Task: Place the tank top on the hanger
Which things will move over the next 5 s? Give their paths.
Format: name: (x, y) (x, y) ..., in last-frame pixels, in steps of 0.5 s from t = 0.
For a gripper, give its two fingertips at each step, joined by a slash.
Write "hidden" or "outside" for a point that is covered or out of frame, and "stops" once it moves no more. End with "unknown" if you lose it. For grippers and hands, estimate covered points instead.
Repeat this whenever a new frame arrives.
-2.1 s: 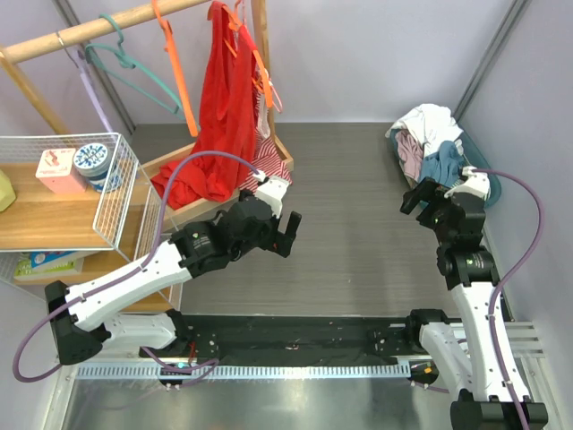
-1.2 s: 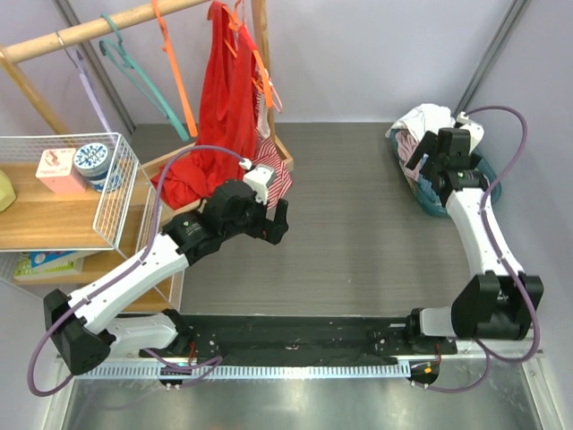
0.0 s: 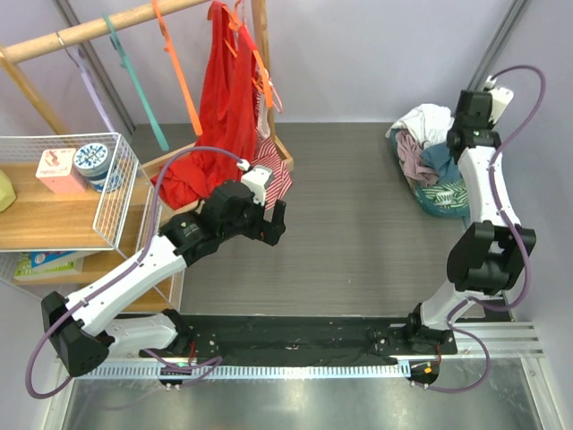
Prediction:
blue tank top: (443, 161) (414, 141) (320, 133) (359, 225) (358, 230) (343, 230) (322, 229) (313, 228) stops
robot's left gripper: (255, 214)/(285, 228) (251, 213)/(282, 226) (246, 208)/(277, 222) (255, 217)/(285, 235) (272, 243)/(300, 254) (270, 245)/(299, 253) (255, 253)/(284, 259) (266, 269)/(293, 275) (276, 273)/(300, 278) (291, 274)/(291, 274) (264, 256)/(264, 256)
robot's right gripper: (469, 141)/(470, 142) (473, 54)/(474, 55) (357, 99)/(358, 99) (342, 165)/(372, 169) (367, 223)/(394, 231) (323, 241)/(344, 247) (276, 233)/(297, 234) (330, 257)/(352, 260) (331, 272)/(353, 275) (340, 273)/(341, 273) (351, 244)/(352, 244)

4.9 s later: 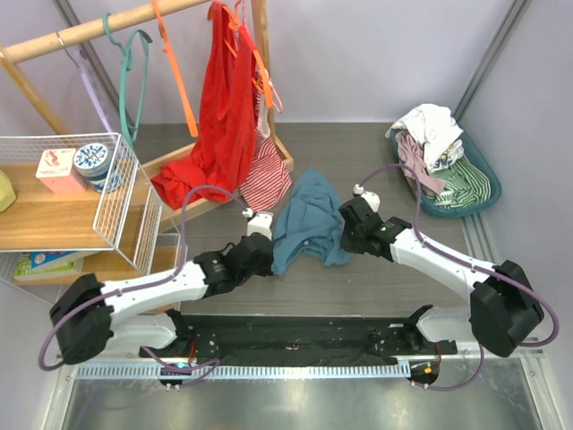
orange hanger: (176, 64) (176, 64) (176, 64) (176, 64) (176, 64) (169, 61) (171, 58) (187, 56) (224, 90) (286, 171) (321, 190)
robot's left gripper: (272, 257)/(272, 257) (247, 262)/(269, 267) (240, 264)/(270, 270) (237, 265)/(267, 271) (236, 265)/(266, 270) (234, 267)/(263, 272) (228, 266)/(258, 271) (227, 267)/(257, 272) (231, 266)/(260, 273) (242, 268)/(266, 275) (262, 262)/(276, 267)
robot's right gripper: (345, 245)/(346, 245) (353, 251)/(368, 252) (299, 190)/(322, 186) (207, 156)/(233, 144) (176, 128)/(206, 115) (187, 117)/(192, 115) (186, 112)/(192, 109) (196, 102)/(203, 99) (243, 143)/(249, 140) (310, 216)/(315, 212) (343, 237)/(349, 235)

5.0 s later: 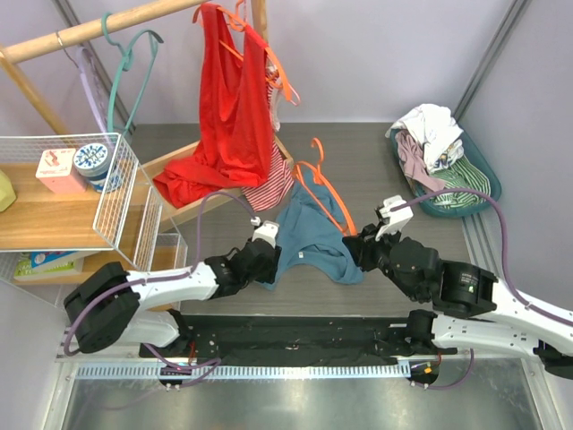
blue tank top: (314, 233) (314, 233) (313, 231) (312, 230) (311, 231) (310, 230) (311, 229) (308, 228) (306, 226) stops
orange hanger: (323, 192) (326, 199) (327, 204) (326, 212) (323, 220) (323, 225) (313, 237) (302, 235) (295, 230) (295, 225) (287, 227)
robot's left gripper: (264, 263)/(276, 268) (273, 267)/(273, 267) (271, 235)/(271, 235) (271, 242)/(274, 242) (273, 247)/(273, 247) (265, 229)/(266, 229) (267, 226)/(267, 226) (269, 216)/(269, 216) (273, 207)/(273, 207) (252, 213)/(275, 207) (249, 207)/(272, 206)
robot's right gripper: (344, 238)/(350, 236) (348, 243)/(353, 241) (354, 245)/(359, 242) (358, 254)/(363, 251) (357, 260)/(362, 257) (362, 264)/(367, 261) (355, 272)/(359, 269) (337, 272)/(341, 269) (326, 272)/(330, 269) (329, 265)/(332, 262) (319, 264)/(323, 262)

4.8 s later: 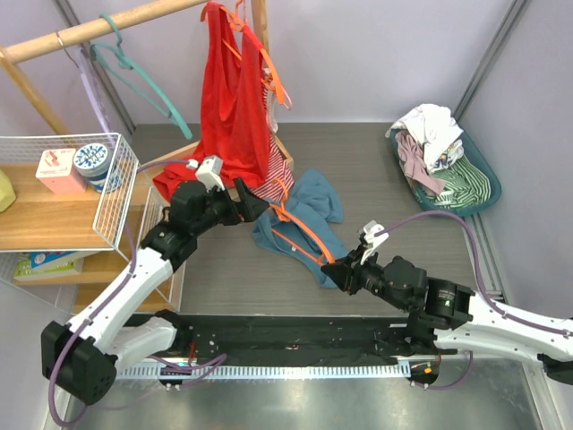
orange hanger: (289, 228) (284, 226) (282, 225) (281, 225) (279, 228) (271, 237) (267, 240) (267, 239) (263, 233) (264, 228) (271, 231)
robot's left gripper: (244, 205)/(267, 203) (260, 206)/(285, 208) (264, 199)/(286, 202) (273, 201)/(284, 203) (278, 203)/(278, 203) (268, 208)/(269, 209) (264, 208)/(265, 208) (263, 207)/(264, 208) (252, 200)/(253, 200) (250, 196)/(251, 196) (262, 202)/(263, 202)
robot's right gripper: (323, 266)/(327, 263) (316, 264)/(320, 261) (314, 264)/(317, 261) (312, 264)/(315, 262) (311, 266)/(317, 262) (320, 250)/(348, 248) (316, 275)/(336, 273) (315, 282)/(316, 282) (323, 272)/(324, 272) (334, 276)/(335, 276) (322, 266)/(322, 266)

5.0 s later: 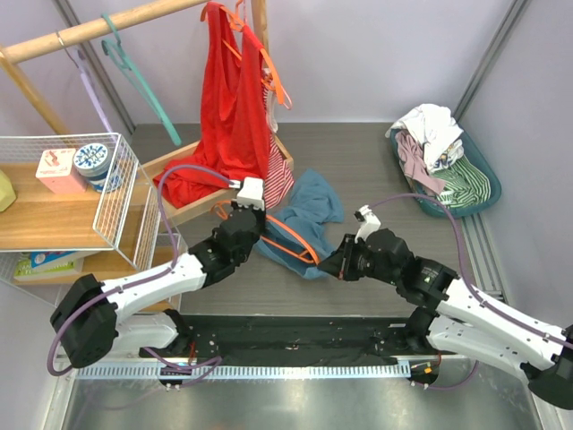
blue tank top: (301, 225) (302, 225) (303, 224) (303, 228) (303, 227) (303, 227) (303, 227) (301, 227) (297, 223) (287, 213) (270, 188)
orange hanger: (271, 231) (276, 235) (278, 233) (282, 232) (289, 236) (286, 236) (285, 235) (277, 241) (278, 226) (268, 192) (251, 159)
robot's left gripper: (263, 202)/(263, 202) (268, 204)/(269, 204) (265, 204)/(266, 204) (270, 202)/(271, 202) (279, 206)/(280, 206) (276, 205)/(277, 205) (277, 205)/(277, 205) (277, 204)/(281, 205) (262, 199)/(294, 208) (244, 211)/(276, 222) (236, 231)/(266, 242)
robot's right gripper: (320, 266)/(321, 266) (312, 257)/(312, 257) (315, 237)/(315, 237) (307, 251)/(308, 251) (304, 238)/(304, 238) (301, 235)/(325, 231) (319, 259)/(339, 252) (318, 267)/(322, 265) (314, 259)/(318, 256) (306, 234)/(311, 232) (290, 205)/(295, 203)

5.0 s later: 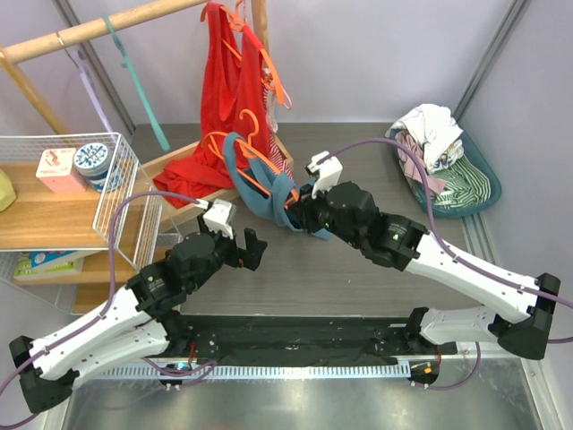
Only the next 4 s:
blue tank top: (271, 190) (242, 164) (226, 135) (231, 120) (235, 113) (235, 112) (238, 115) stops
orange hanger: (252, 162) (225, 112) (209, 67) (214, 49) (220, 40) (222, 40) (228, 46) stops
robot's right gripper: (291, 206)/(296, 204) (261, 167)/(266, 164) (248, 120)/(253, 118) (251, 84)/(256, 83) (256, 83)/(261, 83) (256, 88)/(260, 87) (247, 93)/(275, 88) (293, 125)/(326, 120) (337, 225)/(367, 225)

